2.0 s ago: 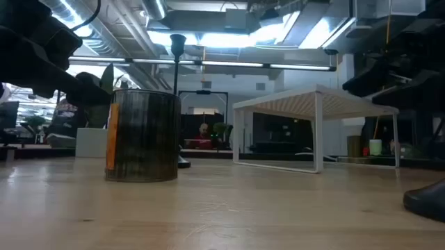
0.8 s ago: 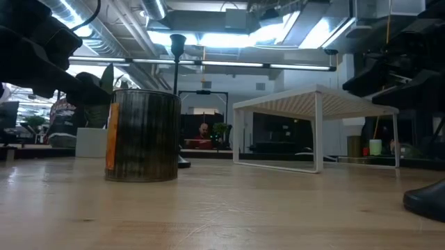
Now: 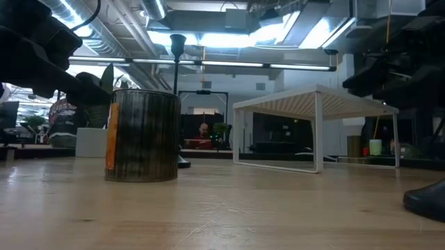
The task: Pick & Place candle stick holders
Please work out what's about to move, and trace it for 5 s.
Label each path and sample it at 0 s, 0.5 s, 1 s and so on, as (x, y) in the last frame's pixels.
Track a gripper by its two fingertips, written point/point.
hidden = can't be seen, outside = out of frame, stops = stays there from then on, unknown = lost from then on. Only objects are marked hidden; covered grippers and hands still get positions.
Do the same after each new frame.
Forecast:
robot's right gripper: (372, 93)/(343, 84) (370, 68)/(342, 80) outside/(376, 23) outside/(373, 42) outside/(380, 49) outside/(381, 61) outside/(380, 68) outside/(372, 62) outside/(375, 76) outside/(385, 38) outside/(392, 45)

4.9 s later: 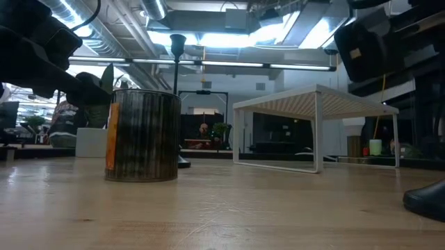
black candlestick holder: (428, 199) (428, 198) (428, 197) (414, 147) (377, 86) (292, 43) (247, 14) (231, 12) (221, 14) (239, 26) (278, 33)
robot's right gripper: outside/(391, 43) outside/(355, 69) outside/(387, 51) (420, 26)/(414, 30) outside outside outside outside outside (230, 2)/(230, 3) (274, 14)/(275, 15)

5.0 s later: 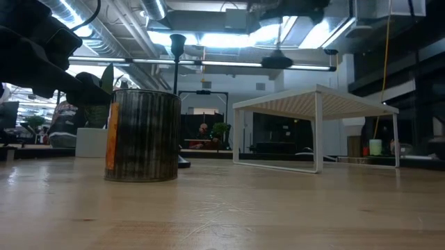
black candlestick holder: (278, 33) (304, 46) (314, 55) (315, 61) (315, 66) stops
robot's right gripper: (274, 14)/(275, 15) (304, 45)/(305, 45) (315, 57)/(315, 57) (310, 76)/(311, 76) (310, 79)/(310, 79) (309, 78)/(313, 78) (310, 78)/(313, 79) (309, 78)/(312, 79) (309, 78)/(313, 79) (309, 78)/(313, 79) (306, 78)/(315, 80)

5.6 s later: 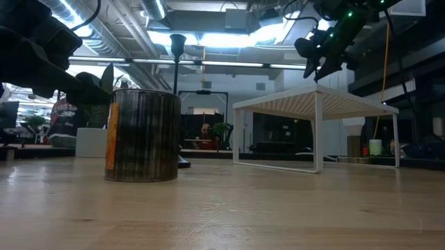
robot's right gripper: (304, 78)/(313, 80) (311, 70)/(321, 72) (321, 70)/(330, 75) (314, 56)/(320, 64) (306, 46)/(306, 54) (306, 46)/(306, 54) (306, 46)/(306, 54) (286, 32)/(285, 44) (263, 14)/(257, 27) (240, 3)/(236, 18) (241, 10)/(238, 23)

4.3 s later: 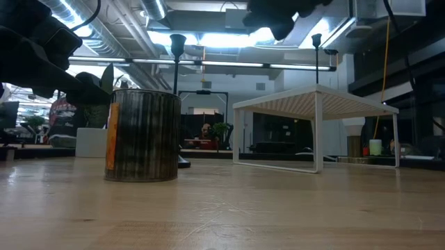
black candlestick holder: (175, 101) (175, 101) (175, 101) (175, 101) (175, 101) (175, 101) (175, 95) (175, 85) (179, 54) (196, 30) (224, 20)
robot's right gripper: (248, 8)/(242, 22) (239, 4)/(236, 18) (229, 17)/(229, 28) (193, 60)/(199, 64) (172, 75)/(180, 79) (169, 83)/(175, 84) (172, 85)/(173, 85) (172, 68)/(172, 68) (175, 21)/(175, 22) outside outside

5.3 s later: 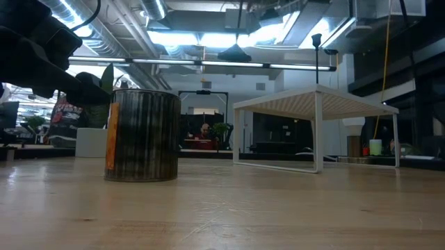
black candlestick holder: (238, 21) (256, 34) (274, 47) (282, 53) (289, 57) (289, 60) (291, 61) stops
robot's right gripper: outside (260, 10)/(261, 11) (272, 38)/(273, 38) (284, 48)/(284, 48) (288, 52)/(288, 52) (285, 57)/(287, 57) (284, 60)/(286, 60) (288, 55)/(295, 57) (286, 54)/(296, 58) (285, 55)/(294, 60) (295, 55)/(303, 61)

